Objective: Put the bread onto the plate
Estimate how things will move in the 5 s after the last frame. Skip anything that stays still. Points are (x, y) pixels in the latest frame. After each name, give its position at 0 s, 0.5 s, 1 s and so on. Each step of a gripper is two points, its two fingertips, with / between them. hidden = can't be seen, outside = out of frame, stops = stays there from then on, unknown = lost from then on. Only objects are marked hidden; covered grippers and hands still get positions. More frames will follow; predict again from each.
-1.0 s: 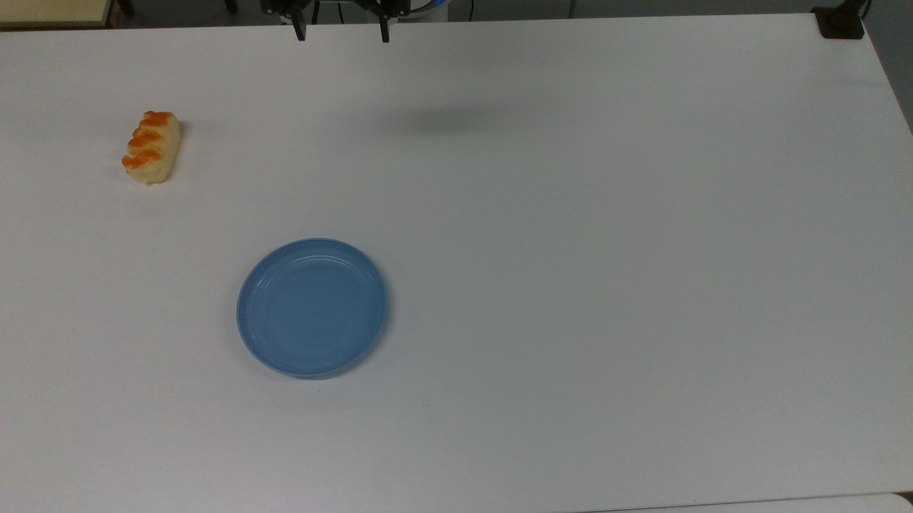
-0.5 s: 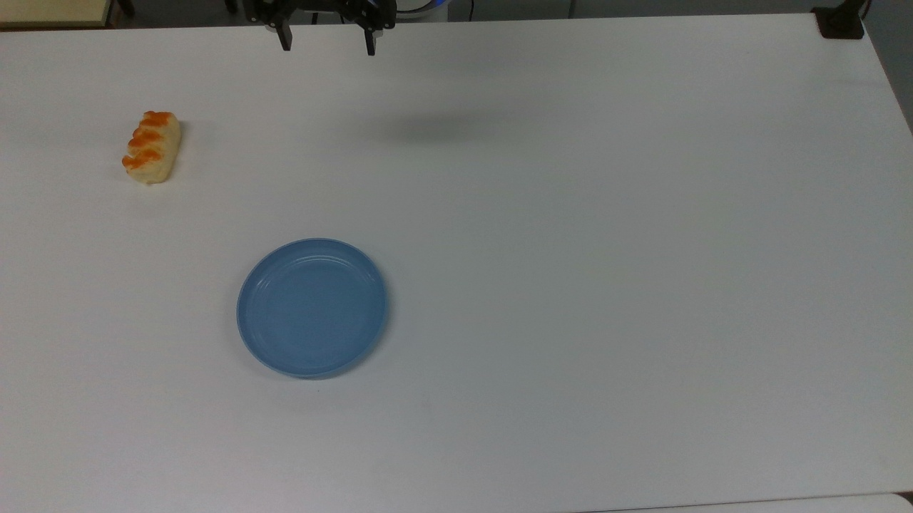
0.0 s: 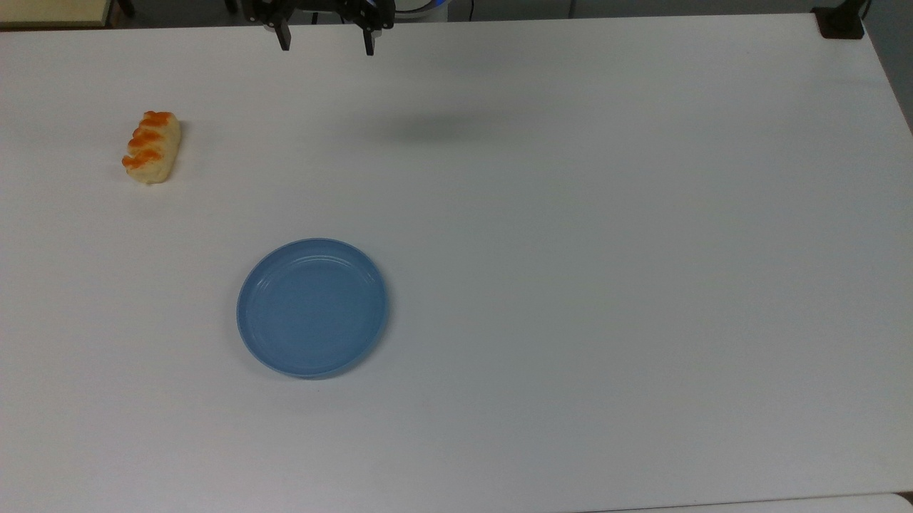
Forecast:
golden bread: (151, 147) (151, 147) (151, 147) (151, 147) (151, 147) (151, 147) (150, 153) (194, 198) (273, 262) (313, 305) (317, 309)
black robot gripper: (285, 50)/(369, 54) (247, 49)/(331, 55) (161, 76)/(238, 84) (154, 130)/(222, 141) (116, 120)/(180, 131) (125, 138)/(176, 148) (133, 148)/(169, 158) (179, 191)/(213, 202) (256, 254)/(293, 266) (274, 273)/(335, 285) (268, 205)/(344, 218)

